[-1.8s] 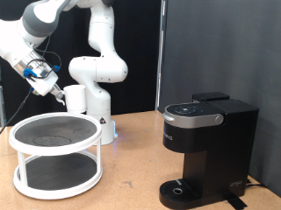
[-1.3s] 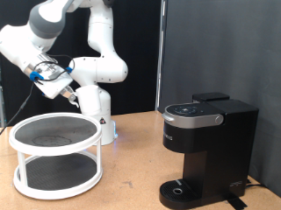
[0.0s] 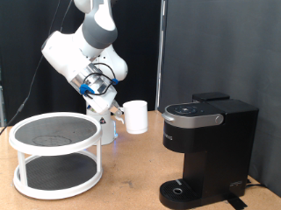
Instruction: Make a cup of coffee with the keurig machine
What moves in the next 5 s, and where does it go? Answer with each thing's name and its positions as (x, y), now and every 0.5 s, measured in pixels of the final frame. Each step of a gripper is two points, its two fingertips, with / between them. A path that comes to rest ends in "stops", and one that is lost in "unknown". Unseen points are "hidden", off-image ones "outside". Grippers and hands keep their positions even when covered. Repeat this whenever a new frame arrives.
white mug: (134, 117) (135, 131) (138, 147) (146, 159) (154, 163) (163, 165) (170, 168) (173, 174) (174, 179) stops
gripper: (121, 114)/(121, 114) (121, 123)/(121, 123) (125, 144)/(125, 144) (132, 156)/(132, 156) (143, 156)/(143, 157) (152, 157)/(152, 157) (158, 162)/(158, 162) (161, 167)/(161, 167) (162, 169)/(162, 172) (157, 159)/(158, 170) (143, 146)/(143, 158)

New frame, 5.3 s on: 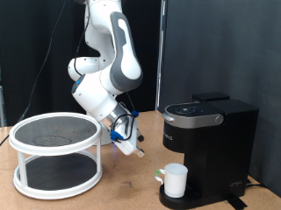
gripper: (142, 142)/(142, 153) (148, 121)/(151, 130) (155, 98)/(157, 104) (158, 88)/(160, 92) (161, 65)/(163, 68) (165, 61)/(170, 60) (168, 66)/(176, 65) (176, 63)/(188, 58) (179, 60)/(197, 61) (182, 73)/(202, 75) (179, 91)/(198, 95)

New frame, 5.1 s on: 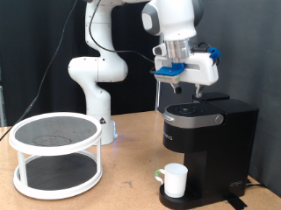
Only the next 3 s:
gripper: (180, 94)/(196, 97) (187, 103)/(191, 103) (189, 107)/(189, 107) (187, 109)/(187, 109) (186, 110)/(186, 110) (184, 111)/(184, 111) (184, 112)/(184, 112)

